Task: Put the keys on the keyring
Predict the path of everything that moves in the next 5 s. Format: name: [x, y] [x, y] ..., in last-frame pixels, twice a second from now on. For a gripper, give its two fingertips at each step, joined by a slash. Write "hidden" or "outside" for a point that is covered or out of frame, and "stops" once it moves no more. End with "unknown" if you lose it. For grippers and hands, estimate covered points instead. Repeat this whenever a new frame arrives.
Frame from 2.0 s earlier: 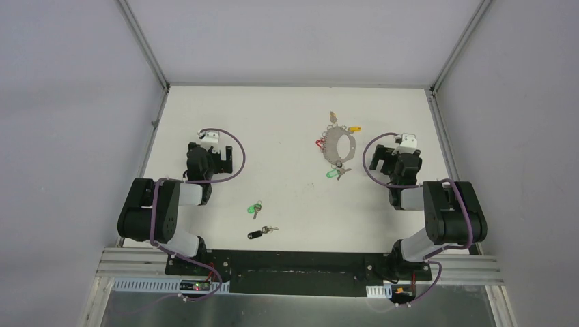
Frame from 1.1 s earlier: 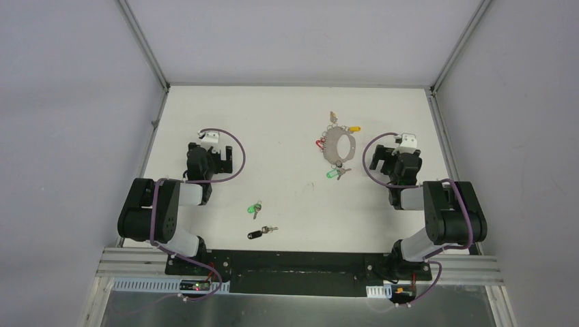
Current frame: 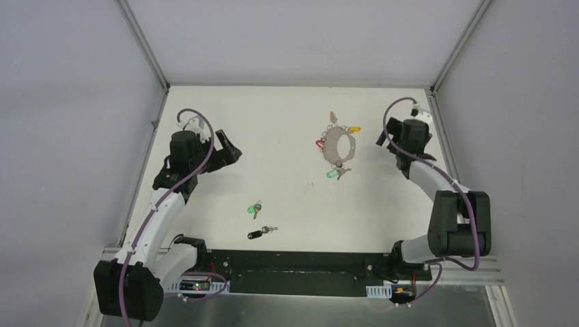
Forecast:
large metal keyring with tagged keys: [338, 145] [338, 145] [338, 145] [338, 146] [337, 150] [328, 172] [327, 188] [327, 191] [327, 191] [325, 192] [322, 192]
robot's left gripper: [219, 158]/[240, 150] [236, 185]/[251, 171] [240, 191]/[254, 176] [241, 197]/[255, 182] [242, 198]/[256, 184] [246, 200]/[258, 185] [264, 203]/[278, 191] [284, 193]/[298, 185] [276, 206]/[291, 201] stops
robot's right gripper: [383, 137]/[406, 147] [361, 152]/[381, 163] [340, 143]/[362, 148] [325, 147]/[345, 149] [315, 153]/[334, 154] [301, 188]/[319, 188] [310, 200]/[330, 200] [312, 163]/[331, 169] [328, 175]/[347, 184] [307, 184]/[328, 189] [301, 190]/[322, 189]

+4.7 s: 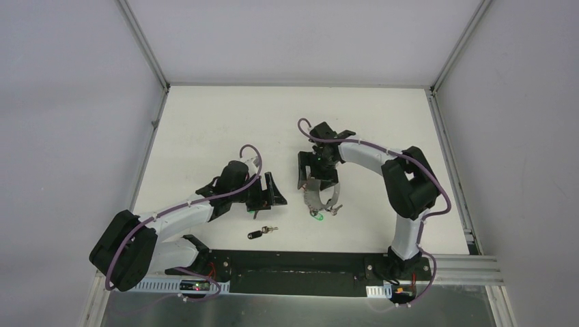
large metal keyring with tagged keys: [322, 192] [321, 192] [321, 192] [319, 188] [316, 185] [314, 184] [309, 187] [303, 191] [297, 196] [290, 188] [289, 189]
robot's left gripper: [272, 205]/[287, 201] [272, 204]/[287, 200] [272, 205]/[286, 200] [272, 204]/[286, 200] [272, 204]/[286, 200] [272, 203]/[286, 199] [271, 203]/[285, 199] [273, 193]/[286, 193] [270, 166]/[282, 177] [267, 172]/[275, 187] [276, 184]/[278, 193]
robot's right gripper: [300, 187]/[321, 189] [301, 187]/[320, 183] [300, 190]/[307, 187] [301, 192]/[305, 191] [306, 191]/[306, 190] [304, 180]/[305, 180] [307, 174]/[308, 174] [309, 174]/[309, 174] [300, 174]/[300, 174] [296, 169]/[296, 169] [295, 172]/[295, 172]

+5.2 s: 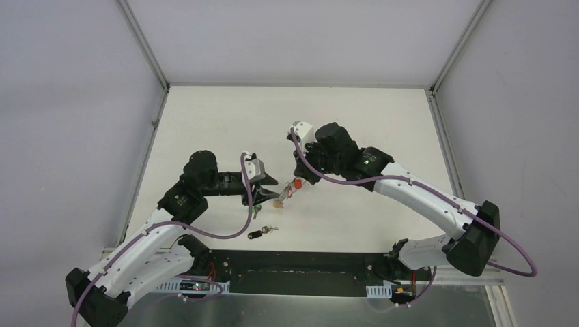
large metal keyring with tagged keys: [289, 190] [287, 208] [289, 206] [292, 199] [290, 203] [288, 199] [286, 193] [284, 187] [278, 169] [278, 168] [272, 161]
robot's left gripper: [279, 182]/[281, 192] [285, 176]/[287, 185] [285, 178]/[285, 189] [288, 184]/[288, 191] [288, 186]/[288, 191] [288, 187]/[288, 187] [283, 180]/[283, 180] [281, 168]/[281, 168] [275, 148]/[275, 148] stops
robot's right gripper: [295, 172]/[295, 172] [288, 190]/[288, 190] [288, 191]/[288, 190] [288, 190]/[288, 190] [286, 187]/[286, 187] [285, 188]/[286, 184] [286, 183]/[293, 159] [288, 178]/[296, 156] [285, 170]/[300, 152] [272, 179]/[287, 160] [285, 164]/[286, 164]

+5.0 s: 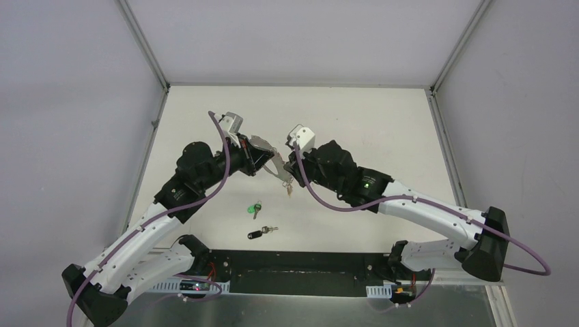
large metal keyring with tagged keys: [271, 161] [270, 163] [269, 164] [269, 165] [274, 168] [285, 172] [288, 173] [289, 177] [289, 183] [290, 184] [294, 185]
robot's left gripper: [273, 150]/[273, 150] [274, 152]/[274, 152] [274, 153]/[274, 153] [275, 152]/[275, 152] [278, 155]/[278, 155] [281, 157]/[281, 157] [284, 163]/[284, 163] [287, 166]/[287, 166] [288, 167]/[288, 167] [284, 160]/[287, 173] [281, 165]/[284, 179]
robot's right gripper: [286, 164]/[286, 164] [284, 168]/[284, 168] [283, 169]/[283, 169] [280, 171]/[281, 171] [277, 174]/[285, 157] [295, 169]/[299, 153] [296, 179]/[297, 168] [291, 174]/[293, 161] [288, 168]/[289, 165] [289, 170]/[289, 170] [295, 171]/[295, 171]

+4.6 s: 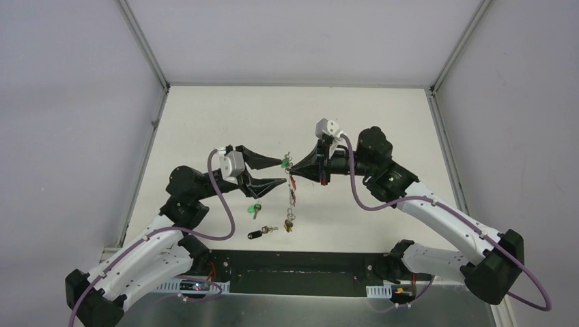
large metal keyring with tagged keys: [290, 187] [296, 184] [294, 178] [293, 173] [295, 170] [295, 170] [295, 170] [296, 171] [294, 177] [301, 187] [304, 186]
robot's left gripper: [281, 161]/[286, 176] [282, 166]/[286, 179] [288, 172]/[295, 182] [287, 170]/[303, 178] [294, 170]/[309, 177] [293, 171]/[299, 173] [283, 167]/[296, 173] [282, 174]/[297, 182] [282, 179]/[300, 186] [272, 181]/[291, 187] [269, 185]/[290, 190]
robot's right gripper: [290, 170]/[290, 170] [297, 171]/[297, 170] [295, 167]/[295, 167] [295, 158]/[295, 158] [296, 156]/[296, 156] [296, 155]/[296, 155] [297, 155]/[297, 155] [295, 157]/[295, 157] [294, 165]/[294, 165] [307, 170]/[307, 170] [306, 174]/[319, 171]

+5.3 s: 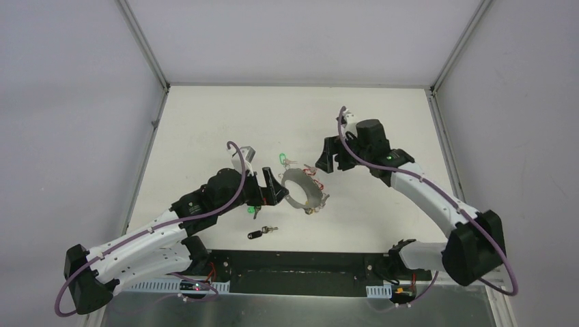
large metal keyring with tagged keys: [302, 189] [302, 189] [302, 189] [301, 189] [301, 189] [301, 187] [301, 184] [303, 186] [306, 190] [309, 195] [308, 199]
robot's left gripper: [267, 188]/[288, 190] [271, 198]/[293, 198] [266, 208]/[288, 205] [261, 211]/[279, 205] [260, 212]/[279, 206] [261, 211]/[280, 206] [262, 209]/[280, 205] [270, 184]/[287, 191] [281, 173]/[293, 193] [295, 177]/[299, 192] [310, 180]/[311, 189]
robot's right gripper: [317, 164]/[335, 159] [334, 182]/[352, 187] [327, 191]/[332, 195] [323, 195]/[327, 199] [323, 194]/[324, 196] [324, 192]/[324, 192] [322, 177]/[323, 177] [317, 172]/[317, 172] [316, 172]/[316, 172] [314, 186]/[314, 185] [312, 188]/[312, 188]

